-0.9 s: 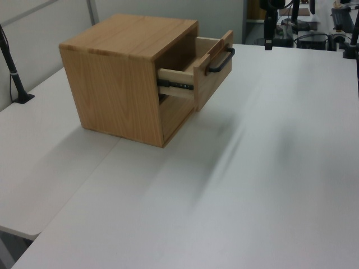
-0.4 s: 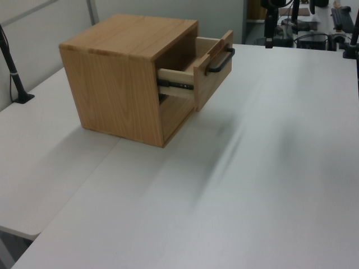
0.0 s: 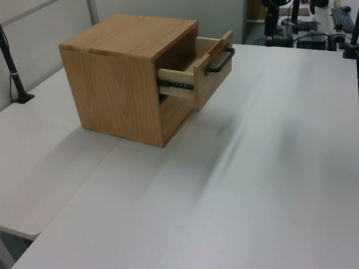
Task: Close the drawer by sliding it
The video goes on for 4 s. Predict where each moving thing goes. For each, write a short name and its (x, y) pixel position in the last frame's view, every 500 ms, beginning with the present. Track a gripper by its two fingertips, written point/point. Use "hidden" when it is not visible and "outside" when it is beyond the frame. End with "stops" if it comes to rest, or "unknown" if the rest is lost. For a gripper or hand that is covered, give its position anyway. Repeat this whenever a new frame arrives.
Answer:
wooden drawer with black handle: (199, 71) (199, 71) (199, 71) (199, 71) (195, 70) (185, 68) (178, 65) stops
gripper: (273, 36)/(269, 47) (273, 36)/(269, 47) (275, 46)/(275, 49) (261, 60)/(261, 60) (229, 71)/(228, 71) (206, 73)/(205, 73) (189, 70)/(189, 70) (187, 70)/(187, 70) (232, 57)/(228, 61)

